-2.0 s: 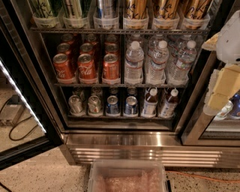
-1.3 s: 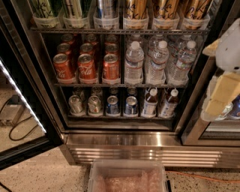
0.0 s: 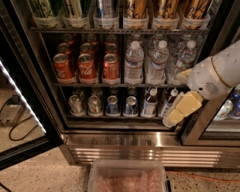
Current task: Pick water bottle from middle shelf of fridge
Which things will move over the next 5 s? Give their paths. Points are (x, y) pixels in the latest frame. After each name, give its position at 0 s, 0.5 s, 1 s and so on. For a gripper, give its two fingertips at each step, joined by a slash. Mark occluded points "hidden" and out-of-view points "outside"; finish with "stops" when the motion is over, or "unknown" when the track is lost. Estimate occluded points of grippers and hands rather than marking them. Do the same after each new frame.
robot gripper with yellow fingers: (166, 124)/(176, 76) (155, 122)/(165, 74) (139, 114)/(150, 65) (136, 111)/(147, 66) (133, 108)/(144, 67) (132, 107)/(143, 66) (134, 110)/(146, 62) (129, 104)/(140, 57) (124, 93)/(134, 40) (127, 81)/(140, 27) (133, 76)/(148, 26)

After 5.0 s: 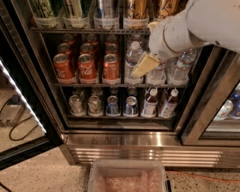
robot gripper with yellow fingers: (133, 76)/(148, 26) (133, 80)/(148, 26) (131, 89)/(144, 34) (127, 100)/(137, 47) (125, 108)/(132, 54) (123, 100)/(129, 46) (126, 89)/(133, 34) (129, 84)/(138, 30) (130, 84)/(141, 32) (131, 85)/(143, 36) (132, 87)/(144, 39)

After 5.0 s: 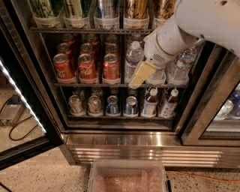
clear water bottle with white cap: (134, 63) (133, 63) (132, 63) (131, 62) (129, 62) (128, 63) (126, 68) (126, 67) (126, 66) (129, 65) (129, 66)
clear water bottle with white cap: (135, 52) (135, 52) (135, 52) (133, 52) (131, 52) (129, 53) (129, 54) stops
robot gripper with yellow fingers: (132, 87)/(144, 39) (131, 90)/(145, 46) (127, 90)/(141, 47) (124, 90)/(139, 46) (121, 89)/(137, 46) (121, 81)/(135, 53) (122, 74)/(131, 58) (122, 73)/(131, 57) (122, 73)/(131, 57) (125, 72)/(134, 55) (125, 72)/(134, 55)

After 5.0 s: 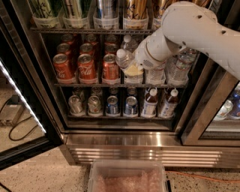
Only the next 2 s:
clear water bottle with white cap: (129, 66) (129, 64) (130, 66) (128, 71) (128, 72)
clear water bottle with white cap: (131, 56) (129, 58) (127, 63) hidden hidden
robot gripper with yellow fingers: (125, 72)/(134, 55) (125, 70)/(135, 52) (126, 73)/(136, 54) (124, 77)/(134, 57) (124, 77)/(134, 57)

